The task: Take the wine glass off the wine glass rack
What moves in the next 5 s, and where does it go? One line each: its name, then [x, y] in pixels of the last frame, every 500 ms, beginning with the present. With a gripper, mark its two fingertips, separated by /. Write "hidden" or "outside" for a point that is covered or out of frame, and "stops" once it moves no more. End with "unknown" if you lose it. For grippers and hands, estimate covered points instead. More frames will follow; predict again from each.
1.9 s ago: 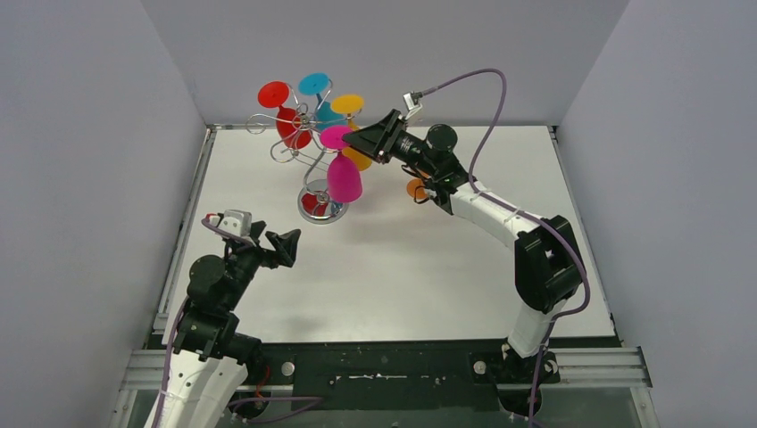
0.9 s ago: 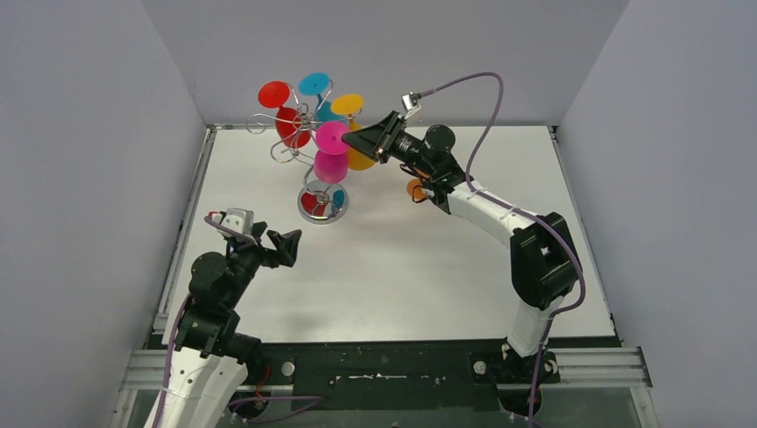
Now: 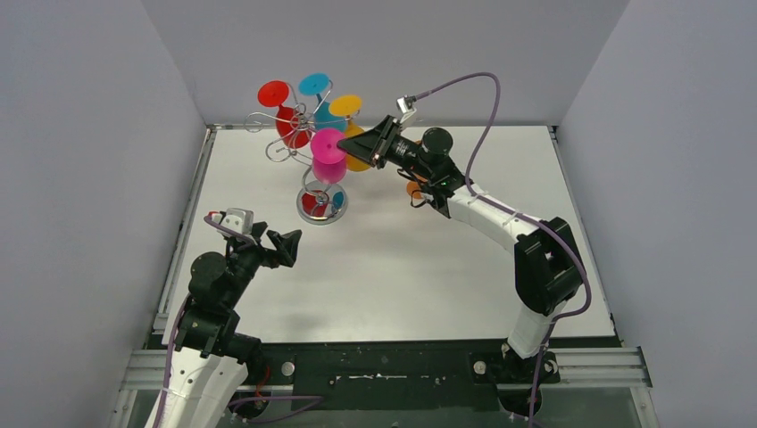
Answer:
pink wine glass: [329, 160] [321, 153] [322, 156] [326, 150] [324, 148] [332, 151] [342, 153] [346, 157] [351, 170] [366, 195] [373, 221]
robot's left gripper: [266, 222]/[299, 229] [266, 222]/[299, 229] [266, 222]/[298, 229] [266, 222]/[298, 229] [266, 222]/[298, 229] [266, 222]/[298, 228] [266, 222]/[298, 228] [266, 222]/[299, 229] [268, 223]/[300, 229] [280, 225]/[310, 234] [319, 226]/[329, 239]
robot's right gripper: [337, 144]/[338, 145] [330, 138]/[330, 139] [330, 136]/[331, 137] [343, 130]/[343, 131] [345, 127]/[345, 128] [348, 126]/[348, 128] [360, 127]/[360, 129] [366, 134]/[366, 136] [373, 148]/[373, 150] [375, 184]/[375, 185] [377, 220]/[378, 220]

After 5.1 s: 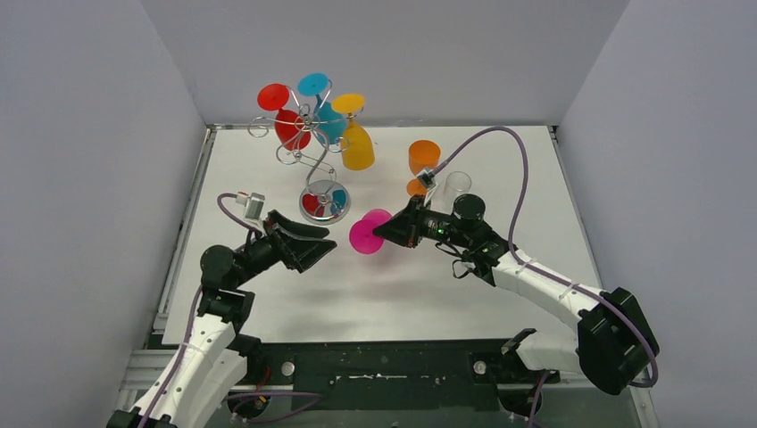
pink wine glass: [373, 229] [373, 232] [370, 235] [367, 237] [364, 239] [362, 238] [360, 236] [358, 235] [357, 239] [359, 245] [365, 258]
robot's left gripper: [329, 230]/[335, 241] [349, 244]/[355, 252] [346, 243]/[354, 251] [354, 247]/[357, 251] [357, 252]/[357, 253] [355, 250]/[359, 259] [358, 254]/[360, 261] [359, 259]/[359, 260] [358, 266]/[358, 268] [357, 284]/[357, 286] [354, 302]/[354, 304]
robot's right gripper: [374, 230]/[375, 229] [372, 237]/[372, 236] [373, 238]/[374, 237] [369, 241]/[370, 240] [363, 244]/[364, 241] [358, 245]/[358, 244] [357, 243]/[358, 242] [355, 245]/[355, 243] [355, 247]/[361, 229] [384, 213]/[394, 202] [377, 220]/[381, 210]

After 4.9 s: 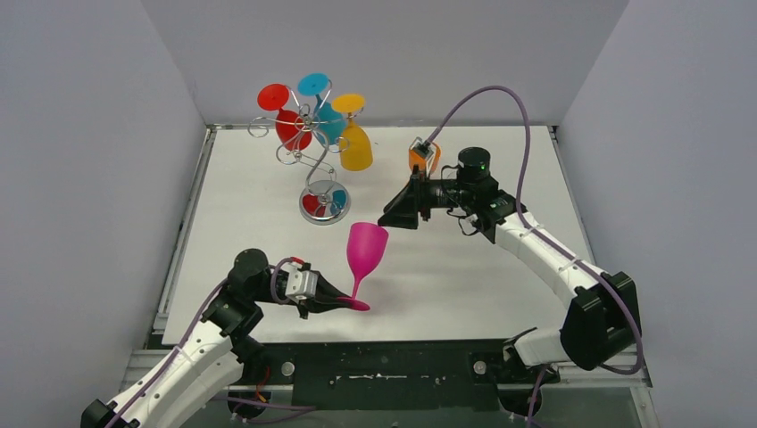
pink wine glass: [364, 258] [367, 260] [370, 262] [371, 262] [368, 257] [383, 225] [412, 209] [424, 204] [427, 195] stops
robot's left gripper: [354, 301]/[354, 303] [354, 304]/[354, 306] [354, 305]/[354, 307] [354, 306]/[353, 310] [353, 290]/[349, 318] [325, 243]/[341, 270] [295, 226]/[321, 243] stops
robot's right gripper: [379, 221]/[384, 209] [370, 238]/[369, 232] [371, 237]/[370, 235] [374, 241]/[373, 240] [369, 240]/[369, 240] [383, 221]/[384, 220] [416, 202]/[419, 201] [417, 204]/[420, 203] [418, 192]/[421, 191] [414, 189]/[421, 187] [414, 185]/[422, 183]

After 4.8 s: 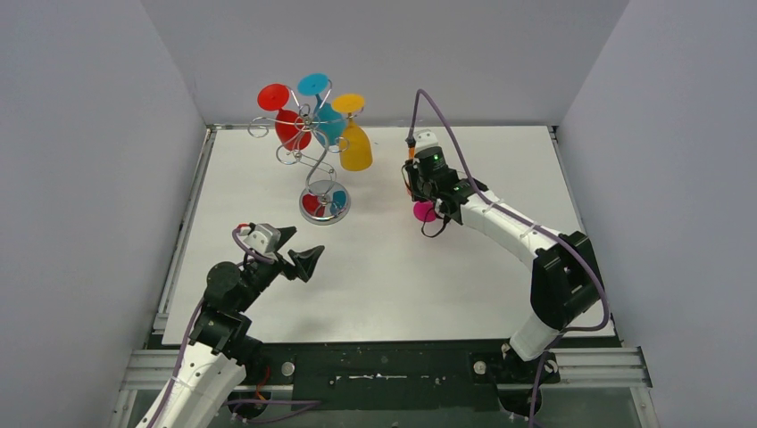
yellow wine glass: [354, 137] [354, 137] [354, 137] [354, 137] [354, 137] [357, 135] [362, 131] [364, 125] [363, 124] [361, 126] [357, 124]
red wine glass: [287, 119] [287, 119] [287, 119] [287, 119] [287, 119] [289, 119] [294, 118] [305, 115] [305, 116] [302, 114] [297, 114]
blue wine glass: [324, 112] [324, 112] [324, 112] [324, 112] [324, 112] [326, 114] [330, 116] [341, 117] [342, 117] [338, 115] [332, 112]
robot's right gripper: [415, 187]/[421, 185] [412, 183]/[423, 180] [393, 150]/[420, 143] [365, 114]/[388, 116] [345, 96]/[363, 100] [351, 99]/[357, 101] [358, 103]/[362, 104] [354, 115]/[356, 116] [357, 113]/[359, 114] [357, 114]/[358, 115] [351, 109]/[353, 110]

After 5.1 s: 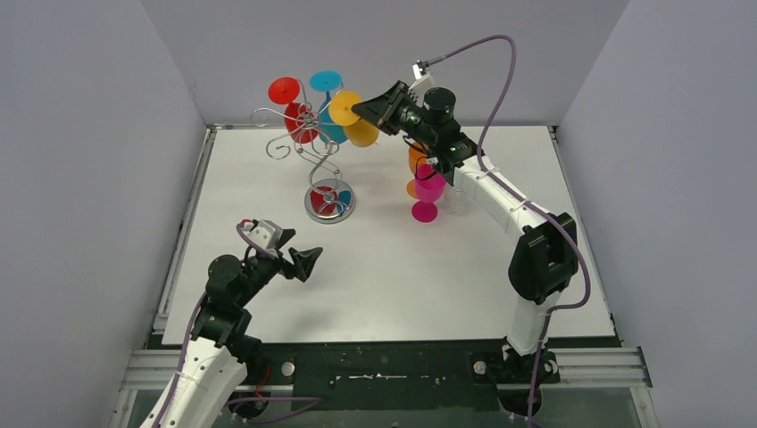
yellow wine glass: [356, 123] [364, 125] [365, 134] [368, 137] [374, 142] [373, 145] [360, 145] [364, 140] [373, 133] [387, 130] [399, 151]
red wine glass: [296, 114] [303, 115] [307, 115] [310, 115] stops
blue wine glass: [331, 111] [338, 113] [343, 117] [346, 118] stops
robot's right gripper: [352, 109]/[353, 110] [359, 109]/[361, 111] [360, 114]/[361, 116] [363, 118]/[364, 120] [370, 122]/[372, 124] [370, 126]/[372, 127] [358, 124]/[359, 126] [356, 117]/[357, 119] [368, 111]/[369, 113] [387, 111]/[388, 112] [403, 151]/[404, 151]

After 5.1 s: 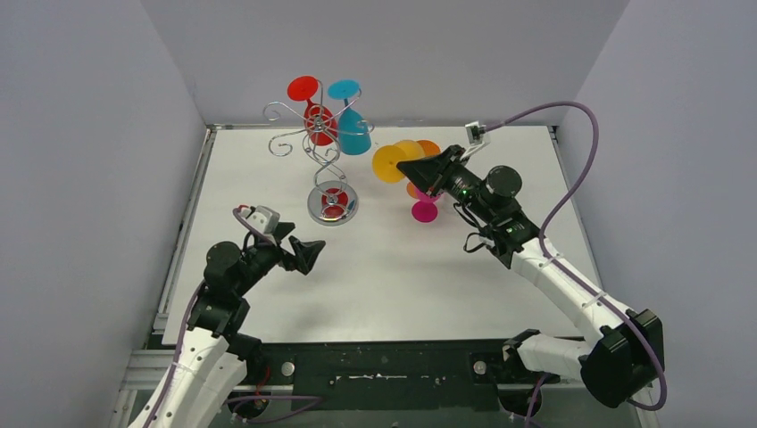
yellow wine glass: [401, 160] [373, 194] [365, 223] [353, 235] [355, 240] [362, 245] [363, 244] [365, 242] [365, 239] stops
robot's left gripper: [295, 224]/[324, 240] [310, 224]/[333, 237] [332, 232]/[339, 241] [340, 241]/[344, 248] [357, 253]/[357, 253] [364, 262]/[364, 262] [364, 263]/[365, 264] [364, 260]/[367, 266] [367, 260]/[370, 267] [367, 260]/[370, 267] [370, 266]/[370, 267]
robot's right gripper: [399, 163]/[400, 163] [374, 207]/[375, 205] [367, 233]/[367, 232] [365, 240]/[365, 239] [363, 246]/[364, 244] [361, 246]/[361, 244] [360, 252]/[361, 251] [360, 257]/[360, 255] [361, 252]/[361, 250] stops

